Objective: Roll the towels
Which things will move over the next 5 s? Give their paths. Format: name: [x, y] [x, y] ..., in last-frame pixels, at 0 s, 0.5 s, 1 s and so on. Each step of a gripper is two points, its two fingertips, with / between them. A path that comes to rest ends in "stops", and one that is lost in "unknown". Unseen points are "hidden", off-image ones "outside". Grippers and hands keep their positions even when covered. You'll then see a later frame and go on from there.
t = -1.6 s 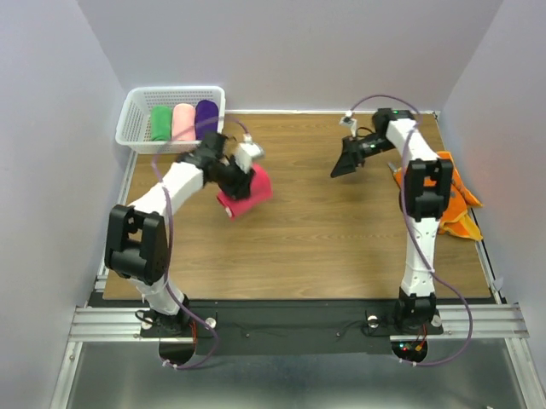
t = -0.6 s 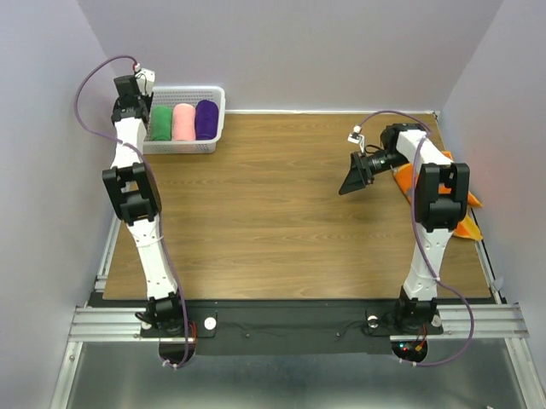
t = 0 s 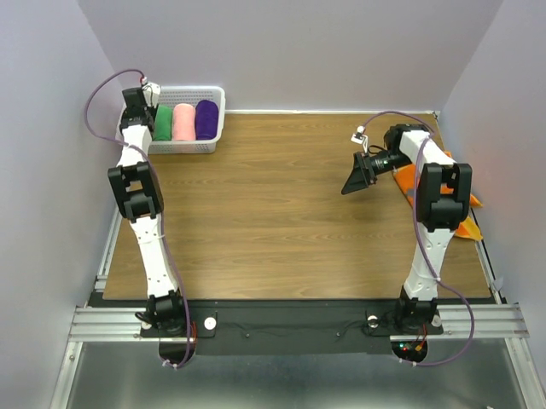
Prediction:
orange and grey patterned towel: [438, 195] [438, 195] [438, 195] [438, 195] [438, 195] [438, 195] [438, 195] [438, 195] [438, 195] [429, 200] [408, 201]
robot's left gripper: [133, 121]/[143, 124] [139, 128]/[150, 130] [133, 124]/[154, 128] [130, 104]/[146, 108] [138, 104]/[144, 105] [142, 122]/[150, 124] [130, 107]/[150, 111] [121, 49]/[160, 64] [170, 131]/[198, 142] [166, 127]/[196, 138] [177, 135]/[204, 146]
robot's right gripper: [342, 193]/[346, 191] [342, 195]/[346, 194] [341, 195]/[345, 193] [341, 198]/[345, 196] [341, 200]/[344, 199] [341, 201]/[345, 201] [342, 197]/[346, 196] [361, 180]/[378, 168] [424, 206]/[451, 202] [416, 216]/[425, 214] [342, 224]/[351, 216]

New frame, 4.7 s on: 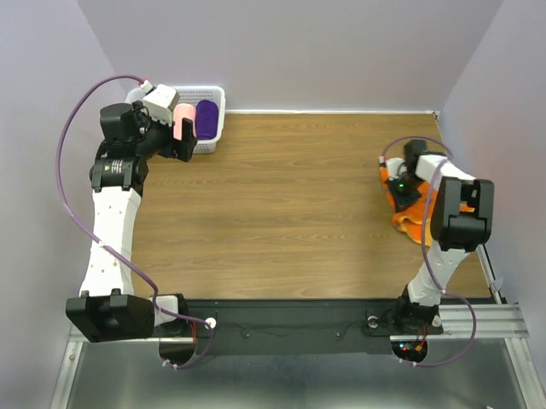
orange and grey patterned towel: [424, 204] [398, 200] [372, 196] [349, 193] [345, 193] [340, 194] [338, 188] [332, 195] [328, 206] [325, 212] [325, 212]
robot's left gripper: [168, 128]/[197, 139] [190, 141]/[215, 152] [250, 172]/[264, 189] [298, 203]/[305, 228] [349, 222]/[349, 245] [374, 231]/[372, 252] [351, 247]/[351, 247] [265, 224]/[265, 224] [244, 228]/[240, 244] [249, 227]/[254, 243] [245, 226]/[254, 235]
robot's right gripper: [397, 213]/[397, 213] [325, 212]/[336, 205] [396, 191]/[405, 190] [391, 190]/[400, 191] [381, 198]/[381, 198] [374, 207]/[374, 207] [381, 180]/[381, 180] [386, 183]/[386, 183] [393, 188]/[393, 188] stops

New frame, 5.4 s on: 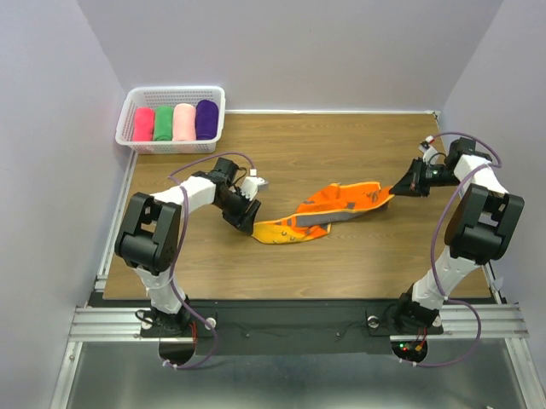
orange and grey patterned towel: [325, 212] [324, 191] [322, 170] [318, 160] [321, 178] [317, 135] [308, 194] [304, 203] [300, 207] stops
robot's left gripper: [245, 226]/[253, 233] [253, 228]/[253, 228] [240, 161]/[240, 161] [226, 154]/[226, 154] [233, 151]/[233, 151] [231, 121]/[231, 121] [226, 222]/[226, 222] [221, 211]/[225, 229] [234, 158]/[237, 162] [227, 152]/[233, 160] [223, 151]/[230, 159]
robot's right gripper: [390, 192]/[390, 192] [392, 186]/[392, 186] [410, 141]/[410, 141] [406, 150]/[406, 150] [408, 139]/[408, 139] [407, 132]/[407, 132] [388, 213]/[388, 213] [397, 208]/[412, 207] [390, 157]/[397, 157] [366, 170]/[374, 171] [367, 176]/[376, 176]

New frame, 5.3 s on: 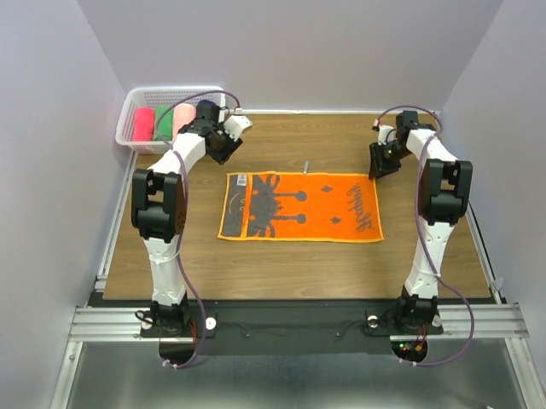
robot's left gripper: [221, 152]/[229, 160] [224, 161]/[231, 169] [225, 166]/[232, 174] [228, 174]/[228, 174] [228, 169]/[228, 169] [222, 165]/[226, 170] [221, 175]/[226, 181] [223, 172]/[229, 178] [224, 173]/[229, 178] [229, 175]/[229, 175] [223, 176]/[223, 176]
robot's right gripper: [369, 178]/[376, 177] [372, 178]/[372, 178] [371, 178]/[371, 178] [371, 177]/[371, 177] [370, 168]/[370, 168] stops

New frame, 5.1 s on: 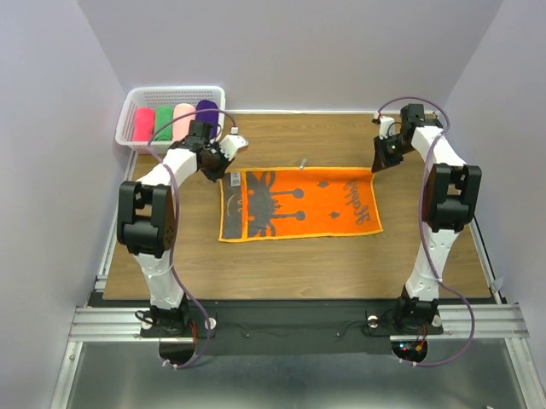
orange and grey patterned towel: [299, 204] [299, 213] [298, 218] [298, 221] stops
robot's left gripper: [222, 176]/[222, 176] [217, 199]/[217, 199] [214, 214]/[214, 214] [212, 222]/[212, 222] [213, 230]/[213, 230] [213, 233]/[214, 238] [213, 226]/[215, 236] [225, 226]/[226, 238] [230, 228]/[231, 239] [230, 224]/[231, 237] [225, 236]/[226, 240]
robot's right gripper: [373, 171]/[373, 171] [379, 183]/[379, 183] [381, 198]/[381, 198] [382, 201]/[382, 201] [382, 210]/[382, 210] [380, 216]/[381, 215] [379, 214]/[385, 210] [377, 221]/[384, 215] [380, 228]/[386, 221] [380, 227]/[387, 218] [379, 227]/[385, 216]

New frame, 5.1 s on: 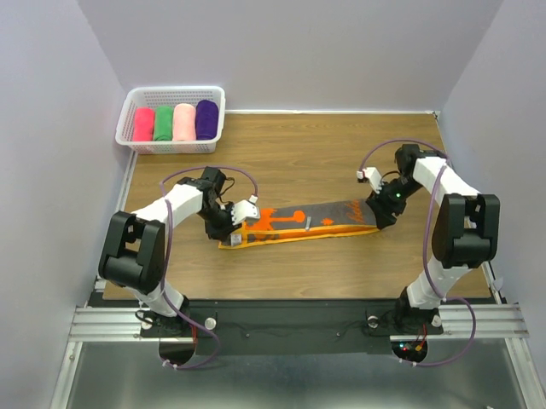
robot's left gripper: [225, 237]/[226, 240] [225, 236]/[226, 237] [226, 232]/[226, 232] [227, 233]/[228, 233] [228, 232]/[228, 233] [227, 232]/[227, 232] [222, 213]/[222, 213] [220, 188]/[220, 189] [217, 206]/[217, 207] [217, 220]/[217, 220] [217, 234]/[217, 234]
robot's right gripper: [378, 228]/[384, 217] [377, 232]/[381, 221] [380, 236]/[384, 224] [379, 232]/[381, 220] [378, 234]/[378, 227] [379, 229]/[379, 229] [379, 204]/[379, 204] [377, 177]/[377, 177] [377, 199]/[377, 199] [379, 207]/[379, 207] [381, 215]/[381, 215]

